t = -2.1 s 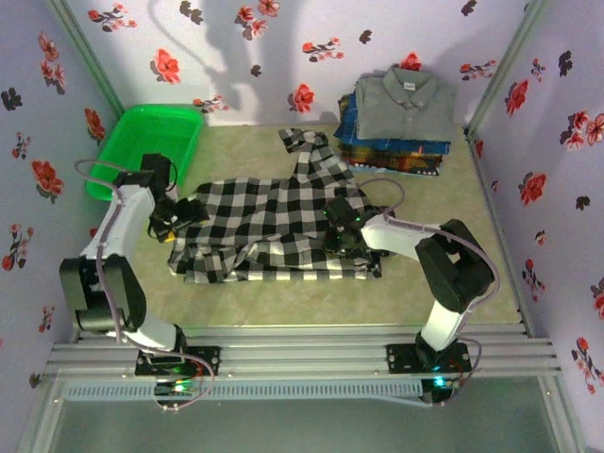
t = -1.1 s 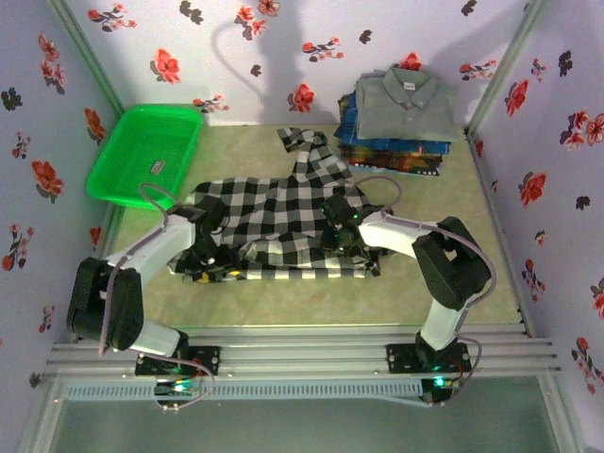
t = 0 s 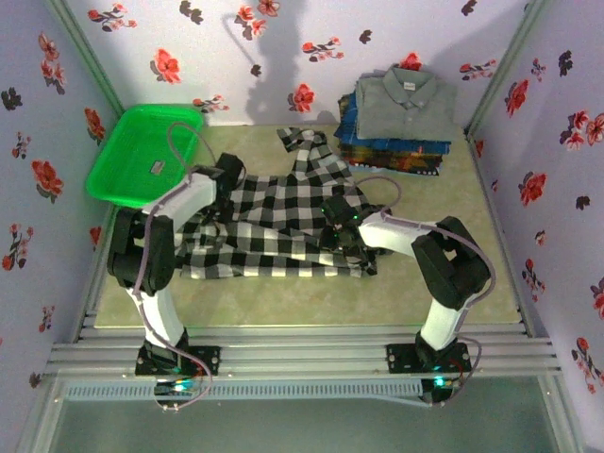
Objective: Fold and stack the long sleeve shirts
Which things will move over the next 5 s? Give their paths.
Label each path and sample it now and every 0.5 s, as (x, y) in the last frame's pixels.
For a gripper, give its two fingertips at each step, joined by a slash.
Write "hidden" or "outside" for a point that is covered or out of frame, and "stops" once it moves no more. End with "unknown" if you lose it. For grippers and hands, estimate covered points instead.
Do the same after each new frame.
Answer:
robot's left gripper: (205, 215)/(217, 218) (191, 207)/(217, 206) (196, 243)/(216, 231) (202, 247)/(218, 233) (205, 236)/(207, 234) (193, 247)/(194, 246) (184, 274)/(185, 272) (171, 268)/(190, 250) (180, 258)/(199, 248) (190, 255)/(194, 254) (184, 245)/(188, 244)

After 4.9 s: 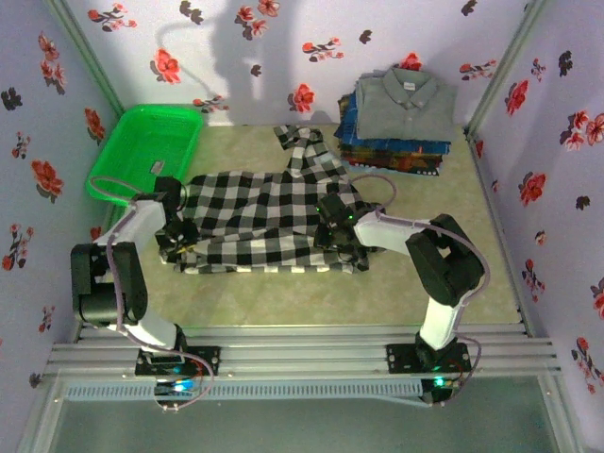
black and white checkered shirt: (273, 218) (273, 218) (278, 221) (284, 246) (287, 256) stops
robot's left gripper: (185, 247)/(189, 245) (175, 247)/(195, 240) (220, 229)/(236, 221) (207, 264)/(226, 252) (201, 193)/(227, 178) (197, 194)/(221, 191) (195, 195)/(216, 194) (202, 199)/(219, 198) (207, 203)/(213, 202) (211, 203)/(211, 203) (207, 198)/(207, 198)
robot's right gripper: (321, 243)/(333, 246) (320, 244)/(333, 246) (323, 246)/(336, 248) (331, 274)/(345, 276) (358, 196)/(383, 204) (343, 182)/(360, 184) (337, 182)/(352, 183) (335, 183)/(349, 184) (336, 183)/(345, 184) (338, 181)/(342, 182) (345, 177)/(347, 177)

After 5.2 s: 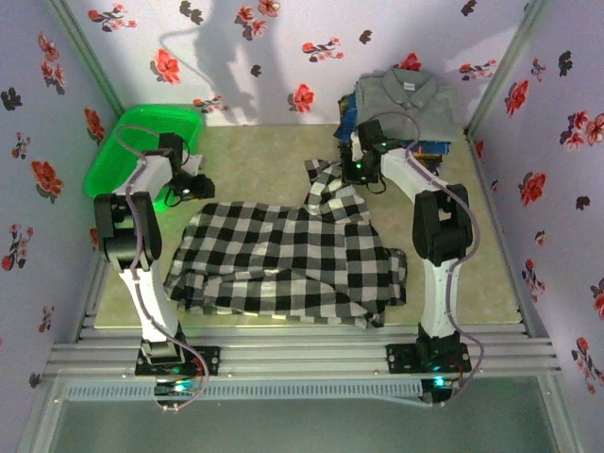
robot's left gripper: (201, 197)/(212, 196) (209, 201)/(221, 202) (213, 200)/(213, 200) (212, 196)/(213, 196) (207, 200)/(221, 201) (213, 200)/(213, 200) (199, 203)/(214, 203) (207, 206)/(208, 206) (208, 204)/(208, 204) (203, 204)/(203, 204) (194, 205)/(194, 205)
robot's right gripper: (345, 179)/(347, 179) (344, 180)/(346, 180) (344, 180)/(346, 180) (346, 184)/(347, 184) (345, 183)/(346, 184) (344, 183)/(346, 183) (344, 183)/(347, 183) (344, 183)/(347, 184) (345, 182)/(345, 182) (350, 184)/(351, 184) (357, 207)/(357, 207)

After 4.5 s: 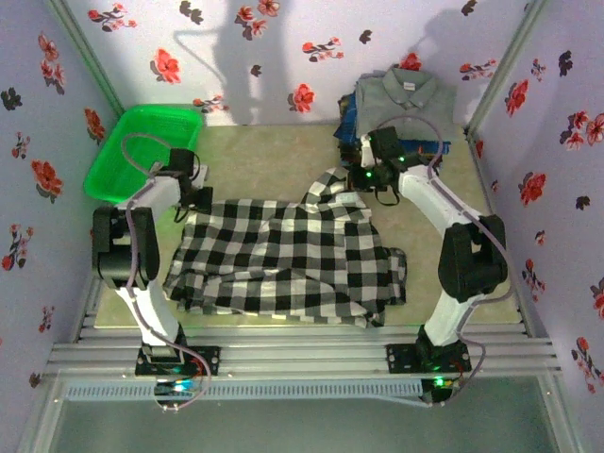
black and white checkered shirt: (287, 259) (286, 264) (285, 268) (285, 272) (285, 273) (285, 273) (286, 272) (287, 270) (283, 266) (277, 261) (271, 257)
robot's left gripper: (203, 204)/(204, 204) (194, 205)/(194, 205) (193, 213)/(194, 213) (181, 230)/(192, 231) (183, 202)/(210, 195) (233, 219)/(252, 211) (228, 228)/(247, 218) (226, 226)/(244, 214) (214, 215)/(231, 201) (206, 204)/(223, 189) (255, 213)/(270, 199)
robot's right gripper: (350, 183)/(350, 183) (357, 206)/(357, 206) (361, 231)/(361, 231) (359, 254)/(362, 255) (359, 234)/(386, 238) (344, 210)/(362, 210) (343, 212)/(357, 211) (343, 177)/(344, 177) (341, 132)/(342, 132) (329, 175)/(330, 175) (340, 209)/(340, 209)

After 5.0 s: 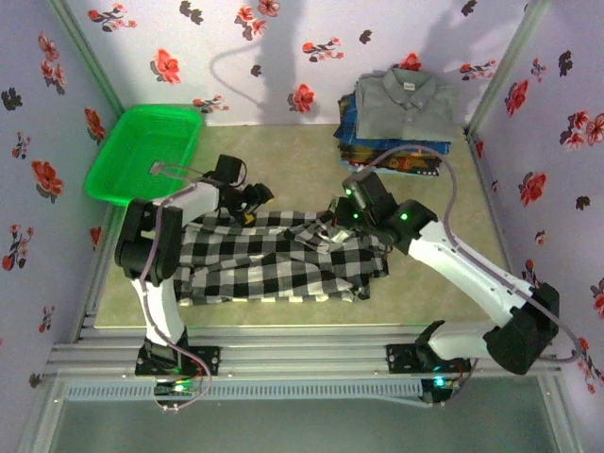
black and white checkered shirt: (271, 257) (271, 257) (269, 257) (266, 255) (264, 252) (264, 252) (264, 252) (259, 250) (253, 248) (249, 247) (248, 249)
robot's left gripper: (256, 215)/(271, 200) (281, 215)/(296, 203) (304, 216)/(320, 206) (300, 212)/(317, 206) (293, 207)/(311, 202) (291, 207)/(309, 202) (290, 208)/(307, 203) (284, 206)/(301, 200) (271, 201)/(287, 194) (263, 201)/(279, 195) (252, 194)/(270, 186)
robot's right gripper: (341, 211)/(342, 211) (350, 225)/(350, 225) (359, 245)/(362, 246) (381, 277)/(389, 284) (346, 263)/(368, 269) (337, 272)/(357, 270) (354, 265)/(357, 264) (364, 259)/(365, 259) (384, 259)/(384, 259) (370, 286)/(370, 287) (351, 304)/(352, 305)

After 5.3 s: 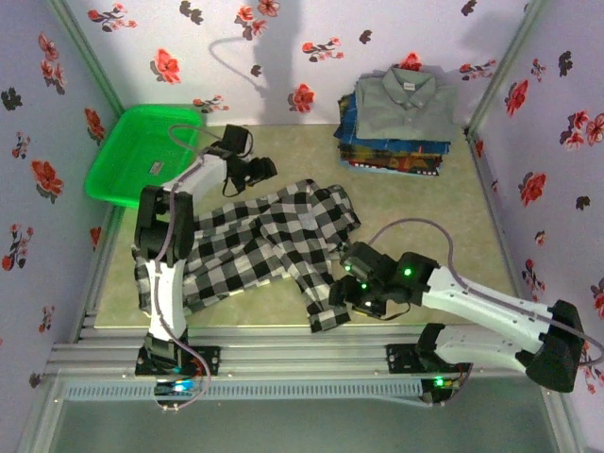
robot's left gripper: (254, 184)/(272, 174) (317, 224)/(338, 237) (334, 307)/(346, 321) (330, 309)/(341, 323) (332, 297)/(334, 298) (274, 210)/(275, 210) (221, 214)/(222, 213) (198, 223)/(199, 222) (189, 232)/(191, 231) (181, 244)/(184, 243) (129, 236)/(155, 223)
robot's right gripper: (335, 303)/(355, 309) (378, 253)/(404, 268) (390, 253)/(415, 270) (386, 257)/(410, 275) (383, 256)/(405, 275) (358, 253)/(379, 270) (311, 228)/(334, 240) (291, 213)/(315, 223) (277, 207)/(301, 214) (263, 214)/(287, 219) (261, 220)/(285, 225)

